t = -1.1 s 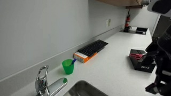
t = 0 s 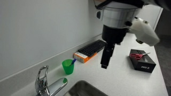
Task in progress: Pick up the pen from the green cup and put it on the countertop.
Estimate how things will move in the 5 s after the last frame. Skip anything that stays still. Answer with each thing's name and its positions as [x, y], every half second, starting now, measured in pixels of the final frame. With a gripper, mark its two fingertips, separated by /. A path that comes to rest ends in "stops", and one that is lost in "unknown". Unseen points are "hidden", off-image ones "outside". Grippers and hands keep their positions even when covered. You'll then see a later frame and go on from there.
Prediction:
pen with blue cap: [71, 65] [71, 65] [71, 65] [71, 65] [71, 65] [71, 65] [72, 61] [79, 57] [88, 54] [95, 60] [96, 67]
green plastic cup: [68, 67] [68, 67] [68, 67] [68, 67] [68, 67] [68, 67] [72, 63] [72, 62] stops
black robot gripper: [104, 68]/[107, 54] [92, 63]/[99, 52] [88, 63]/[95, 53] [79, 65]/[88, 56] [73, 65]/[82, 58] [74, 63]/[77, 61] [74, 59]/[76, 58] [81, 55]/[83, 54] [92, 52]/[93, 51] [98, 56]/[100, 54] [99, 60]/[101, 55]

